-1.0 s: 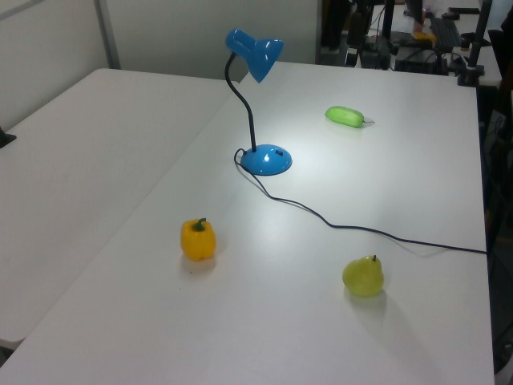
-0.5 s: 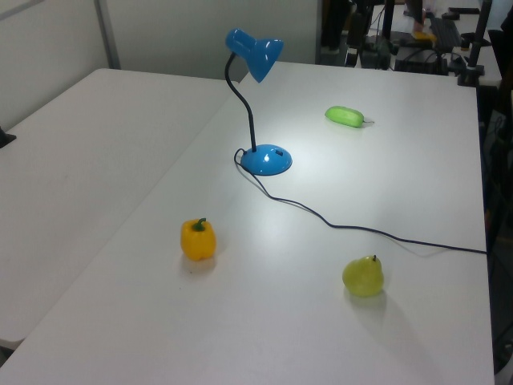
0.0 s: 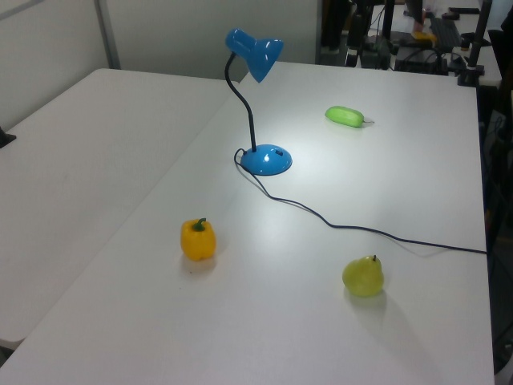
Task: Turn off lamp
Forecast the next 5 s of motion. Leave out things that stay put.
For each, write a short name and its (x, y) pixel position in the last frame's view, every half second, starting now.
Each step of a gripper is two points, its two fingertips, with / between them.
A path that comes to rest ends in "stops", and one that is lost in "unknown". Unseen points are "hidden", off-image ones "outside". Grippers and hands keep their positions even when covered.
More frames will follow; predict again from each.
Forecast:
gripper: (356, 54)/(350, 65) (353, 64)/(352, 65) (352, 65)/(352, 65) (353, 82)/(353, 82) (361, 113)/(361, 113) (354, 136)/(354, 136) (332, 148)/(332, 148) (309, 145)/(309, 145) (286, 131)/(286, 131) (280, 141)/(280, 141) (278, 144)/(277, 144)

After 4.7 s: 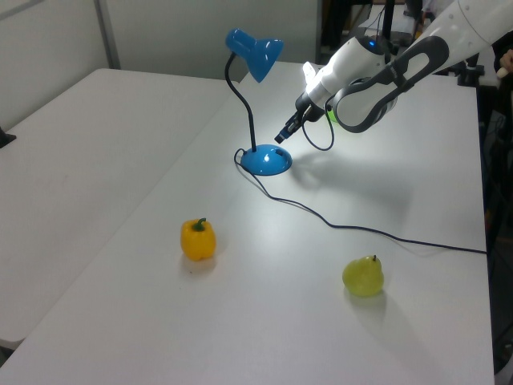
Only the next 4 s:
gripper: (278, 141)/(278, 141) (277, 147)/(277, 147) (274, 147)/(274, 147) (275, 149)/(275, 149) (276, 150)/(276, 150) (283, 155)/(283, 155) (295, 165)/(295, 165) (335, 154)/(332, 160) (381, 89)/(371, 100)

